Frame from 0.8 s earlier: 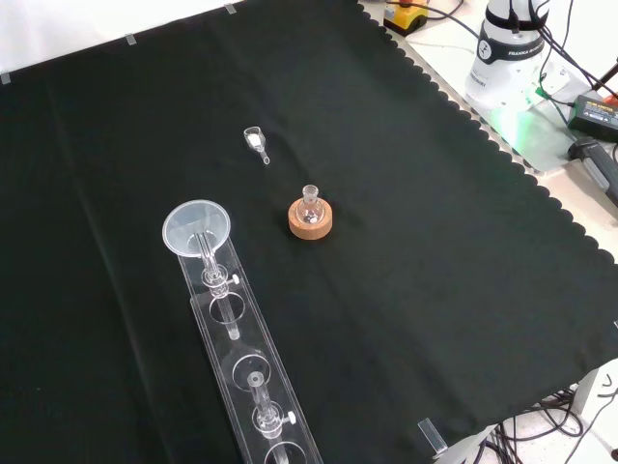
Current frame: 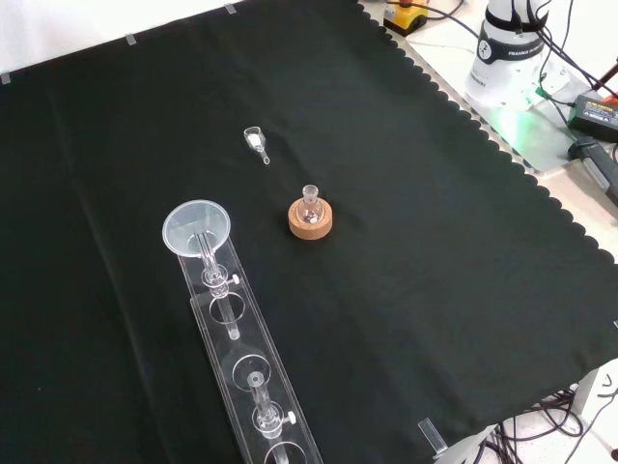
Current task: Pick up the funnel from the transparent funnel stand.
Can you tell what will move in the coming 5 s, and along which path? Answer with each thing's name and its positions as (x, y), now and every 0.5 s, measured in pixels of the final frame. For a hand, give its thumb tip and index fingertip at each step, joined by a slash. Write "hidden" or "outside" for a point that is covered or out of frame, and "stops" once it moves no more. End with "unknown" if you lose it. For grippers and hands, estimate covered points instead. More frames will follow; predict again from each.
five-fingered robot hand: outside outside (296, 23)/(188, 8) (262, 83)/(147, 51) (252, 144)/(139, 120) (243, 205)/(131, 189) (243, 254)/(134, 245) (247, 258)/(141, 249) (246, 260)/(139, 249) (238, 268)/(130, 259) (229, 263)/(132, 254)

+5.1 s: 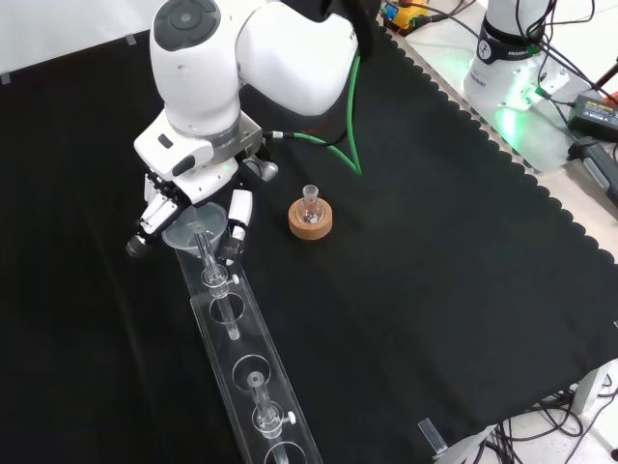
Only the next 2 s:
translucent plastic funnel: (196, 233) (198, 231) (206, 226) (207, 201) (214, 160)
five-fingered robot hand: (227, 261)/(132, 252) (229, 257)/(146, 243) (234, 255)/(158, 237) (234, 228)/(157, 203) (243, 177)/(163, 151)

